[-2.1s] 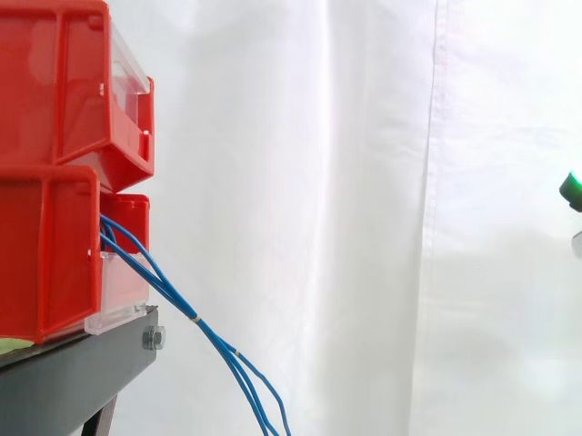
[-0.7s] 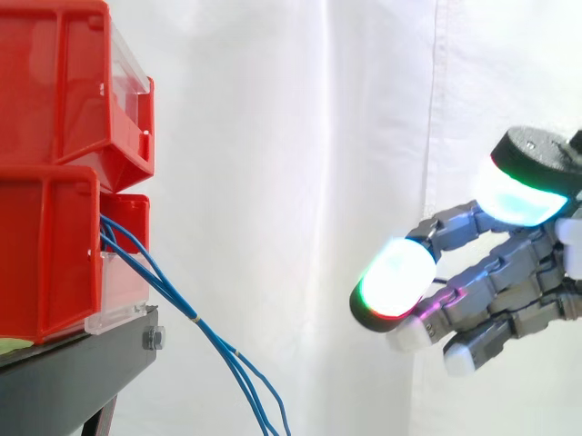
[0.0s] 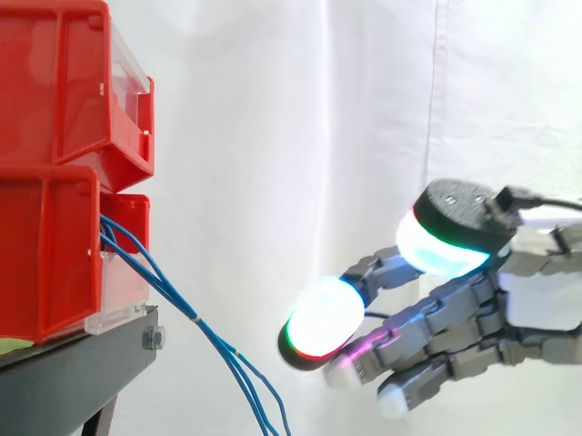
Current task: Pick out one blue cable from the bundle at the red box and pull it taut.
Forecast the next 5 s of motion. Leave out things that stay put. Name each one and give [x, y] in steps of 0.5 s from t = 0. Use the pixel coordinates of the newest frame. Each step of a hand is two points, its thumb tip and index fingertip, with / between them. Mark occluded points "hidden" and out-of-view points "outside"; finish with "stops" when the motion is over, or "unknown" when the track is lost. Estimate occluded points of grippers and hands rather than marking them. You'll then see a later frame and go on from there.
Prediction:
blue cable: [206, 327] [206, 327] [206, 327] [206, 327] [205, 333] [212, 333] [222, 329] [231, 324] [237, 321] [250, 309] [262, 302]
blue cable: [195, 316] [195, 316] [195, 316] [195, 316] [193, 320] [199, 320] [209, 317] [217, 314] [224, 314] [239, 308] [253, 305]
blue cable: [201, 324] [201, 324] [201, 324] [201, 324] [197, 328] [203, 327] [214, 324] [224, 321] [229, 320] [240, 310] [252, 305]
right robot hand: [413, 253]/[307, 333] [356, 270]/[260, 348] [315, 298]/[222, 372] [287, 299]/[184, 378] [278, 318]/[155, 404] [273, 322]/[154, 407] [265, 311]/[165, 390] [259, 300]/[175, 377] [257, 289]/[184, 373] [251, 269]/[189, 350] [242, 265]/[197, 336]

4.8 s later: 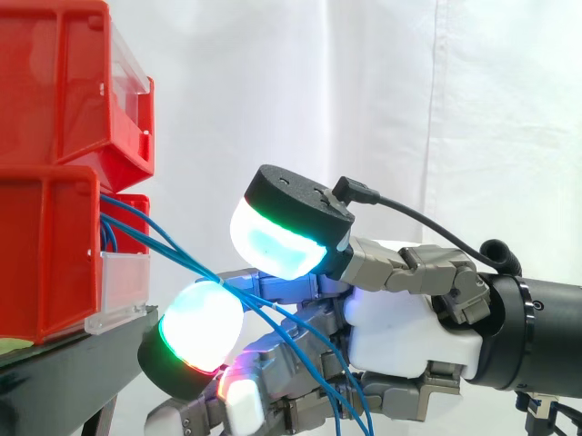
blue cable: [261, 301] [263, 304] [250, 313] [268, 306] [282, 292] [293, 283] [301, 277] [303, 273] [302, 272] [311, 263] [315, 261]
blue cable: [251, 304] [256, 306] [243, 311] [257, 306] [270, 294] [280, 288] [286, 281] [288, 278] [289, 279] [296, 276] [298, 275]
blue cable: [248, 302] [256, 307] [247, 314] [258, 307] [269, 296] [275, 286] [279, 276] [282, 273] [284, 274] [288, 271] [287, 269]
right robot hand: [247, 251]/[193, 337] [236, 282]/[203, 335] [240, 294]/[207, 346] [241, 284]/[209, 329] [248, 277]/[216, 312] [250, 248]/[221, 302] [239, 232]/[223, 293] [239, 239]/[227, 287] [249, 249]/[230, 286] [250, 226]/[224, 279] [237, 204]/[214, 275]

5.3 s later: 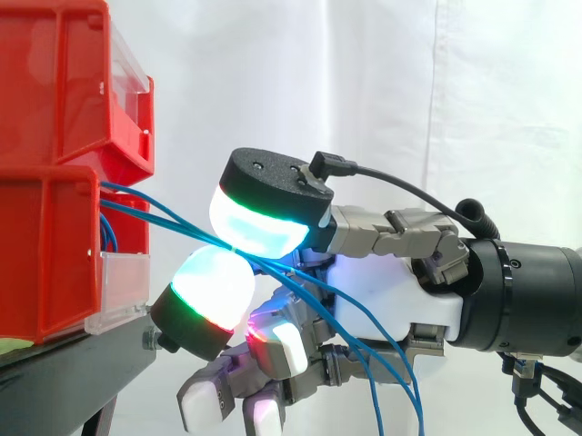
right robot hand: [227, 236]/[216, 283] [244, 233]/[216, 282] [237, 238]/[216, 282] [234, 241]/[216, 280] [246, 246]/[218, 270] [259, 279]/[224, 276] [250, 264]/[218, 276] [240, 249]/[212, 276] [232, 235]/[206, 275] [227, 228]/[206, 271] [221, 222]/[206, 267]

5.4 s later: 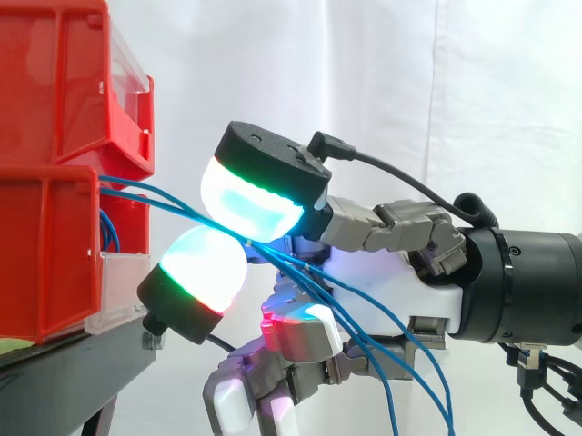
blue cable: [313, 270] [314, 274] [315, 277] [320, 279] [317, 284] [316, 290] [307, 283] [305, 281] stops
blue cable: [296, 277] [297, 279] [297, 280] [306, 284] [306, 289] [306, 287] [296, 285] [292, 283] stops
blue cable: [286, 271] [288, 273] [290, 275] [298, 279] [299, 285] [304, 287] [292, 283] stops
right robot hand: [217, 216]/[206, 263] [222, 218]/[208, 263] [227, 220]/[210, 262] [231, 224]/[210, 265] [238, 234]/[212, 272] [238, 238]/[211, 272] [258, 290]/[214, 269] [253, 279]/[213, 270] [241, 249]/[210, 273] [228, 219]/[206, 276] [226, 221]/[206, 278]

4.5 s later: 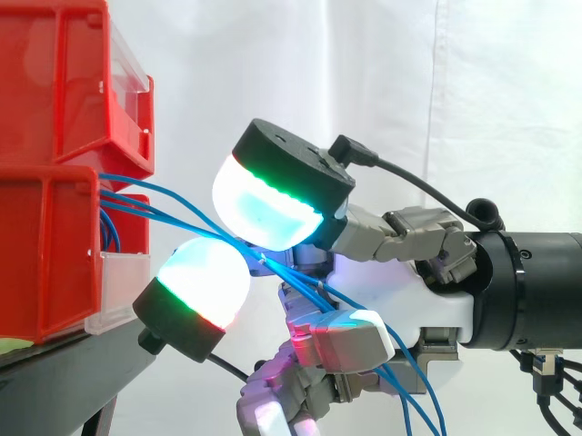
blue cable: [305, 279] [301, 282] [298, 285] [290, 295] [273, 335] [299, 313] [330, 278] [341, 258] [346, 262] [343, 258] [337, 262]
blue cable: [289, 279] [290, 281] [291, 282] [284, 293] [269, 334] [287, 309] [310, 272] [320, 253] [326, 258] [328, 258] [324, 265]
blue cable: [288, 279] [290, 281] [291, 284] [286, 296] [269, 335] [284, 308] [305, 271] [317, 253] [319, 257] [316, 253] [314, 260]
right robot hand: [228, 219]/[206, 276] [226, 221]/[206, 278] [224, 224]/[206, 279] [221, 224]/[218, 303] [238, 303]/[233, 359] [257, 282]/[252, 333] [272, 241]/[268, 291] [268, 224]/[265, 263] [268, 228]/[268, 267] [277, 226]/[267, 257] [284, 235]/[269, 259]

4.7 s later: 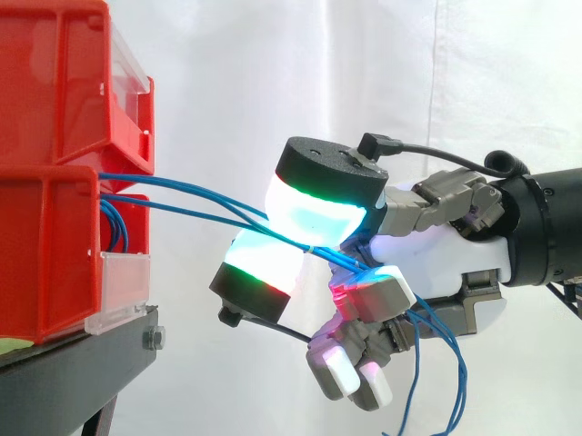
blue cable: [340, 256] [335, 266] [364, 265] [360, 258] [355, 250] [344, 252] [329, 259] [331, 258] [338, 255] [347, 254] [362, 248]
blue cable: [327, 257] [322, 270] [338, 294] [339, 290] [340, 286] [317, 289] [279, 296] [296, 290] [322, 282] [340, 272] [330, 267]
blue cable: [314, 252] [314, 266] [336, 293] [337, 290] [339, 286] [316, 289] [277, 297] [267, 302] [271, 304] [286, 300] [307, 302]
right robot hand: [281, 225]/[267, 253] [286, 242]/[270, 263] [302, 269]/[266, 264] [305, 266]/[269, 262] [308, 263]/[272, 259] [313, 270]/[269, 262] [320, 283]/[263, 268] [291, 241]/[260, 265] [271, 210]/[264, 261] [279, 215]/[275, 258] [307, 219]/[306, 256]

